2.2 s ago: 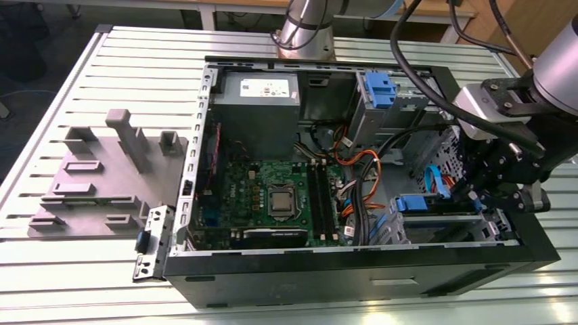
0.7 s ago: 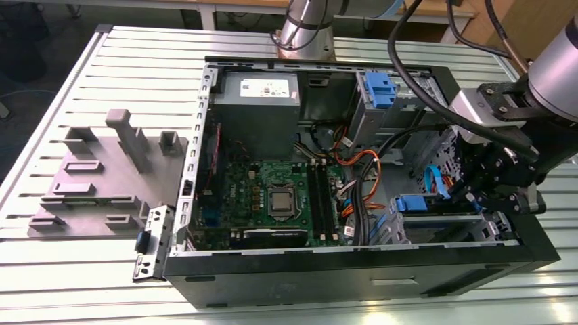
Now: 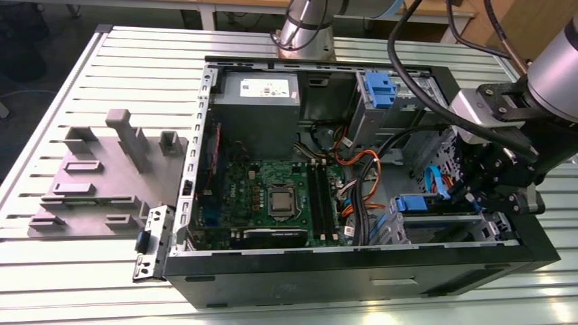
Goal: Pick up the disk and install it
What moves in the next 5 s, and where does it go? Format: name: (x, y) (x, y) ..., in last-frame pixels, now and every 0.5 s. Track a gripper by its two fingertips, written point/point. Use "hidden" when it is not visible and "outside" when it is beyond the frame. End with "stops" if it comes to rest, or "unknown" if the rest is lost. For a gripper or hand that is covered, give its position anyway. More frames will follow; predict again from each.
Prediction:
gripper: (465, 195)/(467, 200) (465, 196)/(467, 200) (463, 194)/(467, 202) (462, 191)/(470, 204) (467, 186)/(474, 200) (466, 182)/(473, 195) stops

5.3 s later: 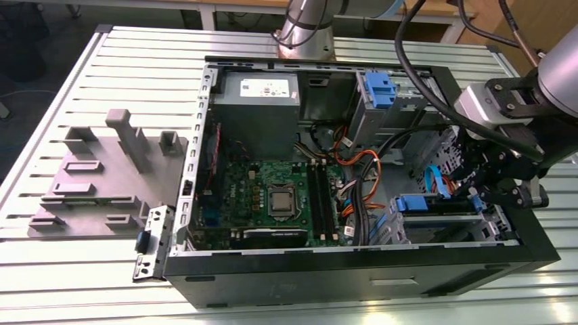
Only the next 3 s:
gripper: (464, 179)/(471, 192) (464, 179)/(471, 193) (464, 180)/(470, 193) (465, 178)/(472, 191) (470, 172)/(477, 186) (474, 167)/(481, 181) (474, 166)/(482, 180)

